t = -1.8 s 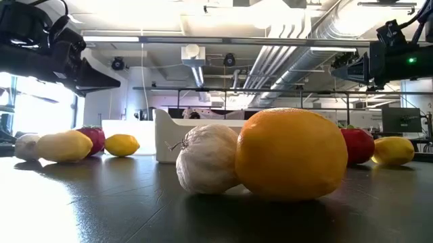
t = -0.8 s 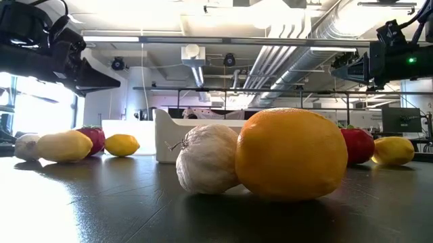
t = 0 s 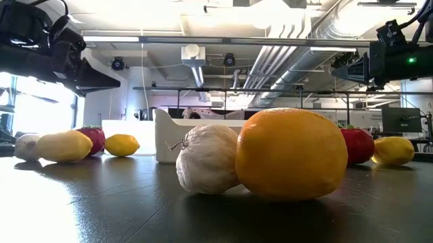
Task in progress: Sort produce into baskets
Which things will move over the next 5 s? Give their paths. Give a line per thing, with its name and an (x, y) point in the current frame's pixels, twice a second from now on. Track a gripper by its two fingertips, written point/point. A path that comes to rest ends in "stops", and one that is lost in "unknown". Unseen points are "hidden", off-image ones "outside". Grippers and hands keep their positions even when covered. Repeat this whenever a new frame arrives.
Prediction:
left gripper: (120, 84)/(119, 85) (120, 83)/(119, 84) (119, 75)/(116, 78) (119, 68)/(114, 72) (116, 62)/(112, 66) (125, 53)/(120, 57) (155, 64)/(148, 66) (171, 83)/(164, 84) (183, 102)/(176, 103) (195, 122)/(188, 122) (195, 134)/(188, 132)

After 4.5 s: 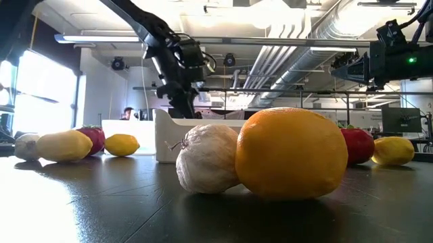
left gripper: (195, 122)/(188, 122) (195, 134)/(188, 132) (195, 144)/(189, 141) (193, 144)/(189, 141) (193, 142)/(189, 140) (191, 128)/(189, 127) (178, 118)/(177, 116) (151, 133)/(149, 131) (141, 145)/(139, 142) (143, 144)/(140, 140) (157, 127)/(153, 125)

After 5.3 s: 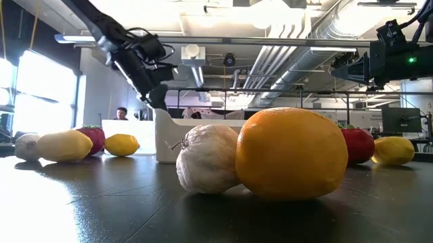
left gripper: (168, 117)/(164, 115) (166, 99)/(161, 99) (161, 87)/(155, 88) (159, 80)/(155, 82) (158, 76)/(155, 79) (157, 80)/(154, 82) (157, 80)/(154, 82) (157, 79)/(155, 81) stops
right gripper: (331, 73)/(332, 74) (331, 73)/(332, 74) (331, 73)/(332, 74) (330, 72)/(332, 74) (327, 80)/(328, 85) (327, 88)/(327, 103) (342, 99)/(348, 109) (354, 99)/(357, 104) (367, 99)/(365, 98) (370, 101)/(368, 98) (352, 113)/(359, 111)

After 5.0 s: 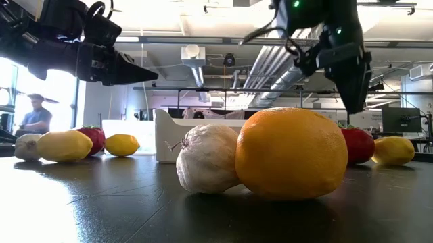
red tomato: (352, 146) (353, 146) (347, 139) (310, 108) (288, 101) hidden hidden hidden hidden hidden hidden
left gripper: (158, 76)/(156, 78) (158, 78)/(155, 80) (158, 79)/(155, 81) (158, 79)/(155, 81) (157, 82)/(154, 84) (156, 84)/(154, 86) (156, 86)/(153, 88) (156, 86)/(153, 88) (155, 88)/(152, 90) (155, 90)/(152, 92) (154, 91)/(152, 93)
right gripper: (352, 113)/(359, 111) (356, 139)/(349, 135) (350, 151)/(340, 142) (311, 119)/(308, 112) (287, 116)/(289, 112) (290, 144)/(288, 140) (290, 146)/(288, 142) (289, 145)/(287, 141) (286, 130)/(284, 126) (283, 114)/(282, 112) (273, 97)/(274, 96)

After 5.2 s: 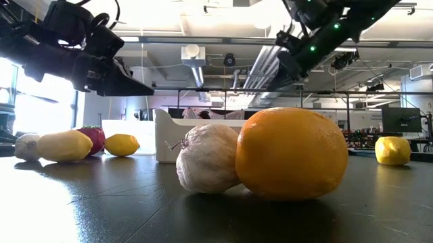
orange citrus fruit: (292, 154) (292, 154) (292, 154) (292, 154) (290, 154) (284, 152) (261, 121) (234, 85) (233, 110) (231, 134) hidden
white plastic basket: (214, 139) (214, 139) (214, 139) (214, 139) (214, 139) (214, 139) (214, 139) (214, 139) (215, 139) (217, 139) (225, 139)
right gripper: (267, 89)/(269, 90) (261, 88)/(265, 90) (264, 58)/(265, 64) (279, 73)/(264, 95) (307, 88)/(259, 115) (322, 146)/(271, 134) (288, 127)/(258, 112) (237, 86)/(237, 82) (233, 109)/(235, 106) (233, 135)/(234, 131) (231, 135)/(235, 131)

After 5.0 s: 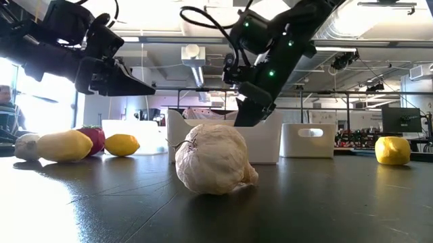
white garlic bulb: (30, 147) (30, 147) (30, 147) (30, 147) (30, 147) (30, 147) (30, 147) (31, 140) (33, 129) (69, 111) (121, 95)
left gripper: (156, 91)/(153, 93) (155, 94)/(152, 96) (121, 92)/(121, 91) (73, 85)/(76, 81) (32, 112)/(48, 112) (27, 130)/(52, 130) (28, 137)/(51, 136) (27, 134)/(47, 132) (28, 127)/(43, 124) (64, 112)/(74, 108) (118, 95)/(122, 92)
right gripper: (231, 135)/(235, 131) (214, 105)/(218, 105) (216, 85)/(220, 85) (226, 57)/(229, 58) (240, 50)/(243, 51) (242, 54)/(245, 55) stops

